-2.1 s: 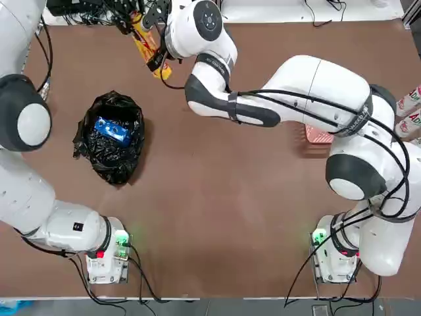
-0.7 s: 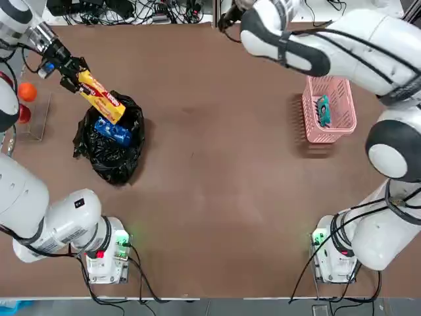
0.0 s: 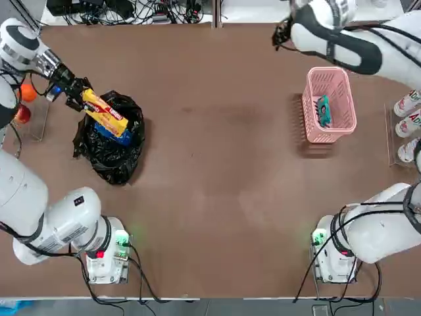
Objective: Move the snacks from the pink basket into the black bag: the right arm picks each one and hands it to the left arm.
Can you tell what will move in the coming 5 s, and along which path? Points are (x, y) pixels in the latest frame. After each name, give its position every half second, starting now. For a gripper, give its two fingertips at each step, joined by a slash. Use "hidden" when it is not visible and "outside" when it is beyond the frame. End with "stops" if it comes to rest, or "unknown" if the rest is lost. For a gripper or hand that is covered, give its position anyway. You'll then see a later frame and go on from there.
yellow snack pack: (104, 113) (105, 117) (102, 139) (100, 151) stops
left gripper: (89, 109)/(94, 95) (86, 115)/(94, 97) (79, 104)/(90, 85) (71, 85)/(84, 64) (65, 60)/(82, 40) (61, 40)/(79, 21) (57, 27)/(74, 9) (68, 19)/(84, 3) (74, 18)/(89, 3) (74, 19)/(89, 4) (74, 20)/(90, 6)
right gripper: (276, 50)/(284, 46) (305, 70)/(314, 66) (317, 81)/(327, 79) (323, 94)/(334, 93) (321, 101)/(332, 100) (319, 106)/(330, 106) (318, 111)/(330, 110) (318, 114)/(330, 113) stops

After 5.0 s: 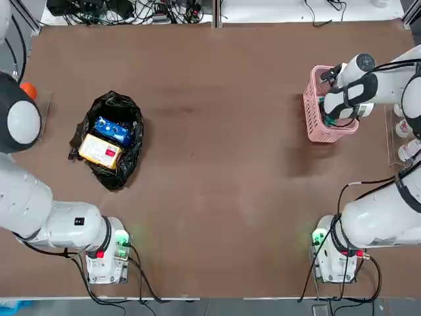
teal snack pack: (326, 111) (325, 111) (325, 111) (324, 111) (324, 111) (323, 111) (327, 101) (332, 92) (330, 81) (315, 76) (269, 67)
left gripper: (74, 20)/(90, 6) (74, 20)/(91, 7) (74, 21)/(91, 8) (74, 22)/(91, 9) (74, 22)/(91, 9) (74, 22)/(91, 10) (74, 22)/(91, 10) (74, 22)/(91, 10) (76, 24)/(94, 11) (84, 29)/(101, 14) (97, 28)/(114, 14)
right gripper: (320, 115)/(332, 115) (321, 114)/(331, 114) (321, 114)/(330, 114) (321, 113)/(329, 113) (320, 113)/(327, 113) (320, 113)/(326, 113) (323, 104)/(329, 101) (327, 95)/(333, 90) (325, 83)/(331, 77) (309, 79)/(316, 72) (264, 70)/(271, 63)

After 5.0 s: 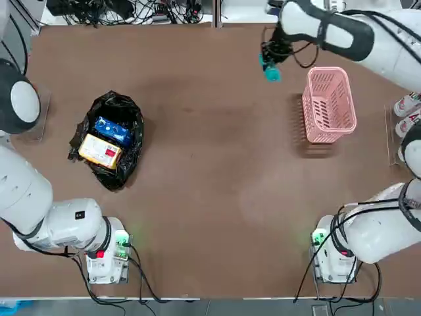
teal snack pack: (269, 67) (234, 60) (207, 59) (182, 57) (170, 57) (168, 57) (167, 59) (166, 60) (166, 60) (162, 61) (137, 66)
left gripper: (97, 28)/(114, 14) (111, 26)/(128, 13) (130, 26)/(145, 12) (146, 29)/(159, 14) (149, 39)/(163, 24) (143, 43)/(159, 29) (146, 49)/(161, 36) (154, 52)/(160, 44) (156, 51)/(159, 47) (152, 49)/(156, 46) (127, 53)/(131, 50)
right gripper: (264, 70)/(271, 63) (228, 62)/(236, 55) (201, 61)/(208, 54) (176, 60)/(184, 54) (164, 60)/(171, 53) (162, 60)/(169, 53) (161, 62)/(168, 55) (160, 63)/(168, 56) (160, 63)/(168, 57) (156, 65)/(167, 56) (158, 61)/(169, 50)

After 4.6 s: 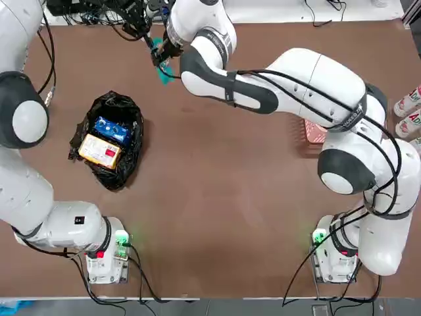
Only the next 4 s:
teal snack pack: (161, 62) (131, 67) (118, 90) (111, 113) (111, 116) (111, 120) stops
left gripper: (151, 49)/(155, 46) (121, 54)/(125, 52) (108, 78)/(112, 75) (98, 97)/(103, 94) (83, 79)/(94, 71) (68, 61)/(85, 49) outside outside outside
right gripper: (155, 65)/(166, 55) (159, 60)/(170, 48) (195, 43)/(207, 31) (237, 28)/(252, 17) (276, 35)/(294, 29) (315, 41)/(336, 41) (334, 41)/(357, 42) (340, 35)/(364, 36) (346, 29)/(370, 30)

